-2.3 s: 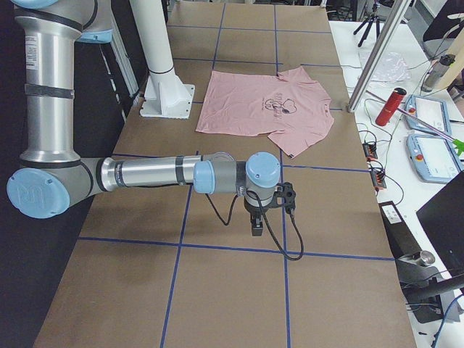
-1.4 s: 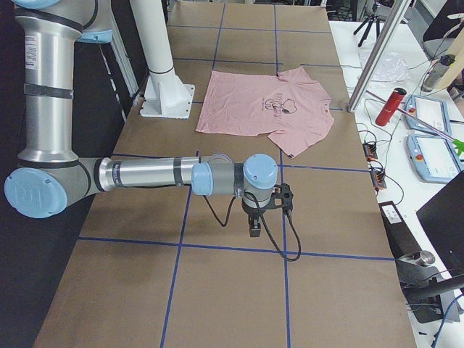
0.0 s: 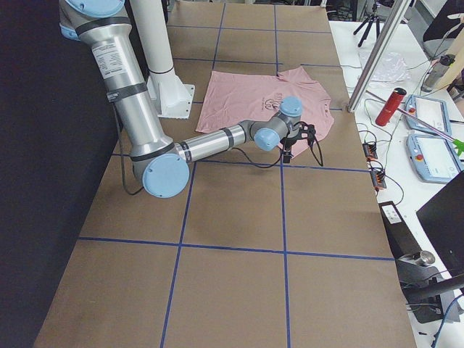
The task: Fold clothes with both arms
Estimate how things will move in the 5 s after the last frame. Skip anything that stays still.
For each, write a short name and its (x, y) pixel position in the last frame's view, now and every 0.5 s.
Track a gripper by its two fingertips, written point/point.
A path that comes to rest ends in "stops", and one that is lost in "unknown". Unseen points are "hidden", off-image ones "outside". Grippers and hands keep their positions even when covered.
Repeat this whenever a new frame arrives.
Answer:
robot's left gripper: outside outside outside outside outside outside outside outside outside (268, 2)/(264, 5) (277, 26)/(276, 30)
robot's right gripper: (287, 144)/(286, 161) (297, 148)/(294, 160) (297, 152)/(295, 162) (295, 151)/(293, 162) (294, 154)/(293, 159) (295, 150)/(295, 151) (294, 129)/(294, 129) (298, 118)/(297, 118) (305, 115)/(304, 119) (299, 104)/(294, 117) (274, 111)/(268, 127)

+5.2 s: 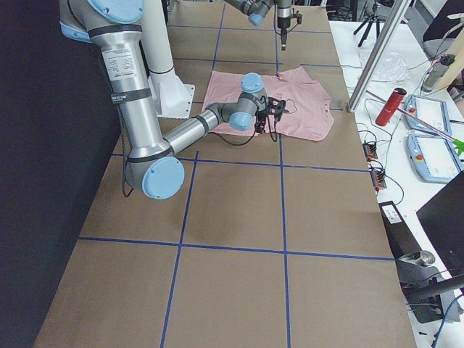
robot's left gripper: (284, 47)/(284, 52) (288, 62)/(288, 68) (293, 60)/(293, 65) (303, 61)/(303, 67) (303, 63)/(303, 69) (302, 65)/(303, 70) (303, 67)/(303, 71) (303, 69)/(303, 71) (304, 68)/(304, 68) (300, 76)/(300, 76) (307, 81)/(307, 82)

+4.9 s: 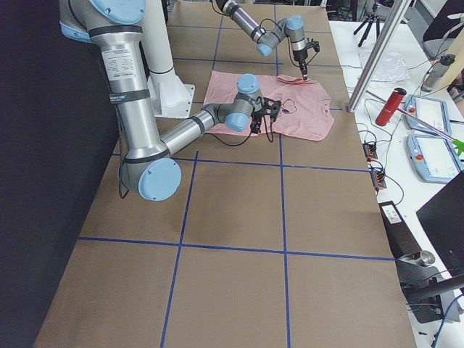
robot's left gripper: (306, 81)/(306, 81) (306, 81)/(306, 81) (293, 71)/(294, 74) (281, 65)/(281, 68) (280, 66)/(280, 68) (278, 67)/(278, 69) (278, 68)/(278, 70) (277, 68)/(277, 71) (277, 69)/(277, 71) (255, 71)/(257, 74) (221, 69)/(223, 73)
robot's right gripper: (265, 115)/(259, 132) (265, 113)/(259, 130) (251, 112)/(245, 127) (221, 116)/(215, 128) (212, 115)/(205, 126) (205, 120)/(197, 129) (202, 125)/(195, 132) (199, 131)/(197, 133) (198, 130)/(197, 130) (196, 127)/(196, 127) (196, 126)/(196, 127)

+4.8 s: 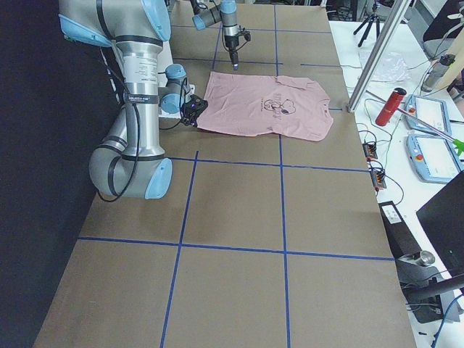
pink T-shirt: (265, 107) (265, 107) (265, 107) (265, 107) (265, 107) (259, 106) (256, 106) (265, 107) (274, 108) (277, 107) (280, 108)
robot's left gripper: (235, 68)/(237, 72) (215, 70)/(217, 74) (211, 71)/(213, 76) (211, 72)/(213, 77) (212, 75)/(212, 75) (206, 73)/(206, 73) (200, 63)/(201, 63) (229, 64)/(229, 65) (259, 59)/(259, 59) (271, 54)/(271, 54) (276, 52)/(276, 52)
robot's right gripper: (196, 126)/(196, 127) (196, 127)/(196, 127) (196, 126)/(196, 126) (196, 126)/(196, 126) (196, 126)/(196, 126) (191, 125)/(191, 125) (190, 118)/(190, 118) (219, 111)/(219, 111) (250, 116)/(249, 116) (272, 114)/(271, 114) (284, 115)/(284, 115)

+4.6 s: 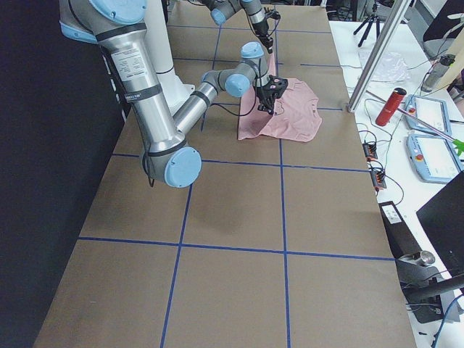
robot's left gripper: (273, 53)/(273, 53) (277, 52)/(277, 52) (285, 53)/(285, 53) (293, 62)/(293, 62) (297, 69)/(297, 69) (299, 73)/(299, 73) (300, 74)/(300, 74) (299, 74)/(301, 74) (297, 73)/(298, 74) (296, 70)/(297, 71) (293, 65)/(297, 66)
robot's right gripper: (276, 115)/(276, 115) (286, 115)/(286, 115) (297, 116)/(297, 116) (303, 124)/(303, 124) (303, 135)/(302, 135) (301, 139)/(301, 139) (301, 139)/(301, 139) (305, 137)/(305, 138) (314, 125)/(310, 132) (292, 118)/(283, 132) (263, 123)/(253, 134)

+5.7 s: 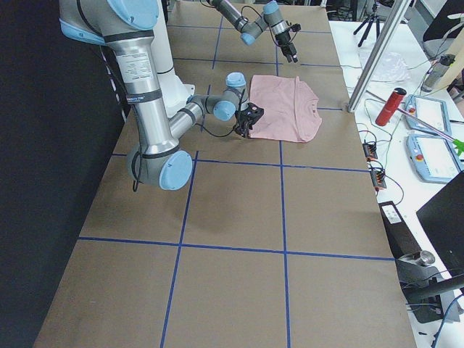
pink T-shirt: (283, 109) (283, 109) (283, 109) (283, 109) (283, 109) (283, 109) (283, 109) (283, 109) (282, 109) (268, 113) (257, 117)
robot's right gripper: (250, 130)/(244, 137) (250, 133)/(244, 139) (249, 135)/(248, 135) (249, 130)/(249, 130) (232, 128)/(232, 128) (238, 128)/(236, 130) (253, 128)/(247, 135) (256, 131)/(249, 138) (253, 134)/(251, 136) (244, 128)/(244, 128) (202, 123)/(202, 123)

